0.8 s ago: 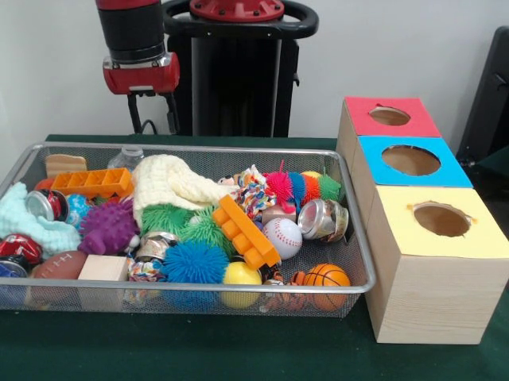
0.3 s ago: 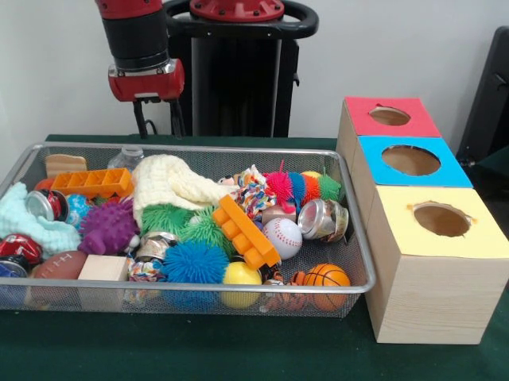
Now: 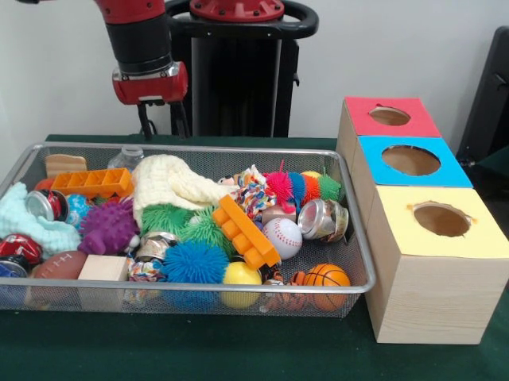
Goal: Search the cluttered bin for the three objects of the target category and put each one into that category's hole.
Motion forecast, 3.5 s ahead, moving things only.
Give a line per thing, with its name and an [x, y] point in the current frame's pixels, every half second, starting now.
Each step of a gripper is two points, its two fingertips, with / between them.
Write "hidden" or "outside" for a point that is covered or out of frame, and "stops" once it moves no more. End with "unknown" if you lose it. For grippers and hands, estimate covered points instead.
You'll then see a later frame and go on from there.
gripper: [178, 140]/[153, 143] [169, 140]/[145, 141] [157, 137]/[133, 139] [169, 147]/[145, 149] [187, 153]/[162, 156] [173, 154]/[148, 157] [154, 152]/[130, 154] [167, 172]/[143, 175]

